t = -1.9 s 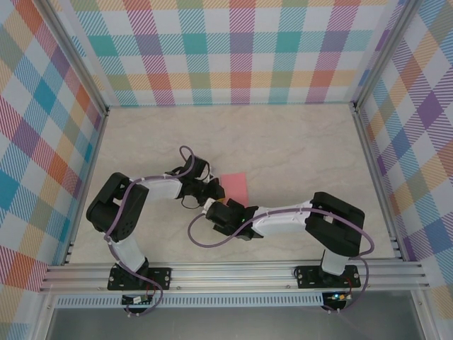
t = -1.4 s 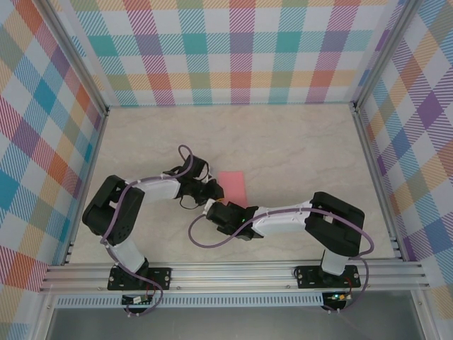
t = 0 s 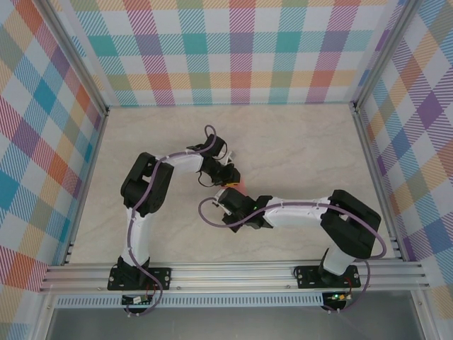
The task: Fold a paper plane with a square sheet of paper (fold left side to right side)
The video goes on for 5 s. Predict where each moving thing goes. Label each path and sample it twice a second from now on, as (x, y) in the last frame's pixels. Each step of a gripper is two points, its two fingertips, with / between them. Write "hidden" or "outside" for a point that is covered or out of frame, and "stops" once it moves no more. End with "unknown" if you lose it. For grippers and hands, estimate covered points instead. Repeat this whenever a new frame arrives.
robot's left gripper: (237, 184)/(240, 183) (238, 184)/(240, 184) (238, 184)/(240, 184) (238, 184)/(240, 184) (238, 184)/(240, 184) (238, 184)/(241, 183) (231, 171)/(236, 170) (223, 189)/(225, 188) (232, 197)/(234, 197) (229, 202)/(231, 202) (229, 202)/(230, 202)
robot's right gripper: (229, 214)/(229, 214) (236, 206)/(236, 206) (241, 204)/(241, 204) (242, 201)/(242, 201) (243, 202)/(243, 202) (243, 202)/(243, 202) (242, 203)/(242, 203) (242, 203)/(242, 203) (242, 203)/(242, 203) (242, 203)/(242, 203) (243, 195)/(250, 193)

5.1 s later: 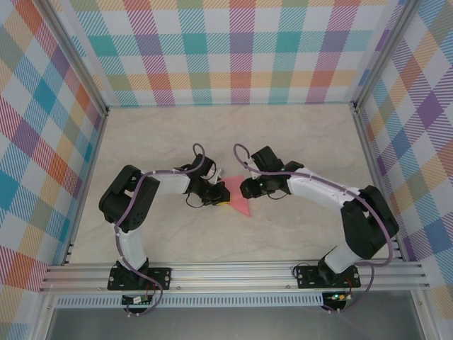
robot's left gripper: (229, 202)/(230, 202) (229, 202)/(230, 202) (229, 202)/(230, 202) (229, 202)/(230, 202) (230, 202)/(230, 202) (230, 202)/(231, 202) (230, 202)/(231, 202) (230, 189)/(235, 188) (221, 191)/(227, 190) (234, 205)/(237, 205) (240, 209)/(243, 209)
robot's right gripper: (243, 192)/(251, 190) (236, 213)/(242, 212) (238, 215)/(244, 215) (240, 217)/(246, 217) (248, 224)/(253, 224) (245, 215)/(246, 215) (248, 217)/(248, 217) stops

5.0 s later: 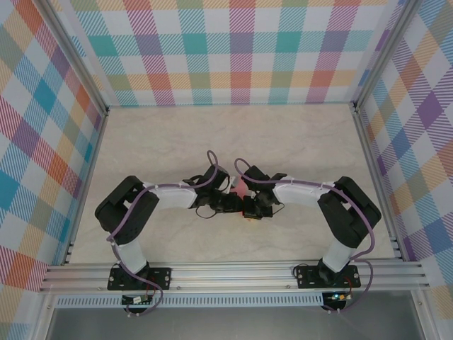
robot's left gripper: (241, 209)/(243, 209) (240, 211)/(241, 211) (228, 200)/(229, 200) (213, 193)/(216, 192) (207, 191)/(217, 187) (213, 197)/(223, 191) (214, 196)/(224, 191) (218, 198)/(228, 193) (225, 193)/(231, 190) (226, 193)/(233, 189) (228, 188)/(235, 184)
robot's right gripper: (248, 218)/(248, 218) (248, 218)/(248, 218) (248, 218)/(248, 218) (246, 217)/(246, 217) (247, 210)/(258, 209) (239, 206)/(252, 202) (240, 201)/(243, 200) (242, 199)/(244, 199) (242, 199)/(247, 198) (241, 202)/(255, 195) (233, 215)/(244, 206)

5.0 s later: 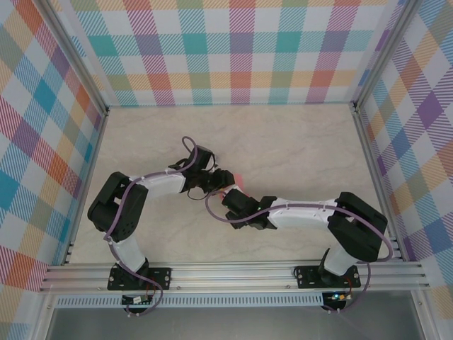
robot's left gripper: (228, 188)/(235, 184) (227, 188)/(235, 183) (227, 187)/(235, 183) (224, 188)/(234, 182) (209, 183)/(221, 176) (214, 197)/(221, 193) (223, 198)/(228, 195) (227, 197)/(232, 194) (231, 197)/(235, 195) stops
robot's right gripper: (233, 215)/(244, 207) (235, 213)/(243, 207) (239, 212)/(243, 209) (240, 211)/(242, 210) (240, 211)/(241, 210) (241, 214)/(242, 214) (244, 215)/(245, 215) stops

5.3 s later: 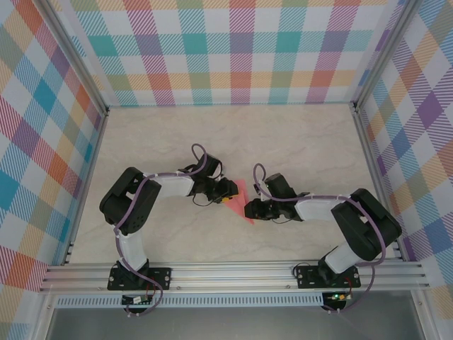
robot's right gripper: (244, 213)/(249, 213) (246, 206)/(252, 206) (240, 199)/(246, 200) (240, 203)/(244, 204) (240, 205)/(241, 206) (242, 204)/(242, 204) stops

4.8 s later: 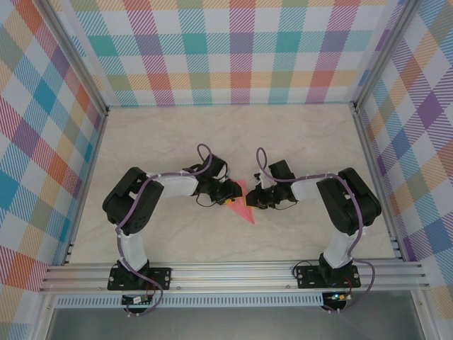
robot's left gripper: (235, 200)/(241, 197) (235, 200)/(241, 197) (234, 199)/(240, 197) (234, 199)/(240, 197) (234, 199)/(240, 197) (234, 199)/(240, 197) (234, 199)/(240, 197) (238, 193)/(243, 191) stops
robot's right gripper: (244, 204)/(246, 204) (244, 203)/(246, 204) (243, 198)/(247, 199) (243, 194)/(247, 195) (245, 195)/(245, 196) (247, 197)/(248, 198) (247, 198)/(248, 198) (247, 198)/(248, 199) (247, 198)/(248, 199) (246, 198)/(248, 199) (247, 185)/(253, 185)

